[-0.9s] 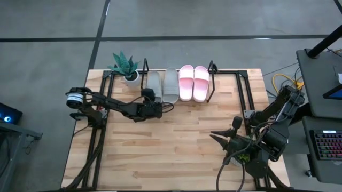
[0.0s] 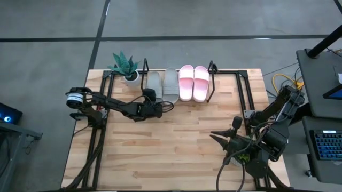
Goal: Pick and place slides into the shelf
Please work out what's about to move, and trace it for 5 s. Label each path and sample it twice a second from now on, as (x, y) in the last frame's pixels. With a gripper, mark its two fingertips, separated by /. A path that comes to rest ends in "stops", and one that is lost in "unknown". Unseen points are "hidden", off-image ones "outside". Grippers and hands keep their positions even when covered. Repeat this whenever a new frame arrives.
robot's left gripper: (155, 95)/(155, 96) (158, 95)/(158, 102) (164, 117)/(163, 121) (144, 115)/(144, 115) (131, 110)/(131, 110) (133, 113)/(133, 113) stops
robot's right gripper: (210, 134)/(210, 132) (210, 134)/(210, 132) (210, 134)/(210, 132) (208, 131)/(209, 130) (208, 127)/(209, 125) (209, 119)/(210, 117) (206, 123)/(206, 121) (192, 115)/(192, 115) (203, 106)/(203, 106) (215, 111)/(215, 111) (216, 114)/(216, 114)

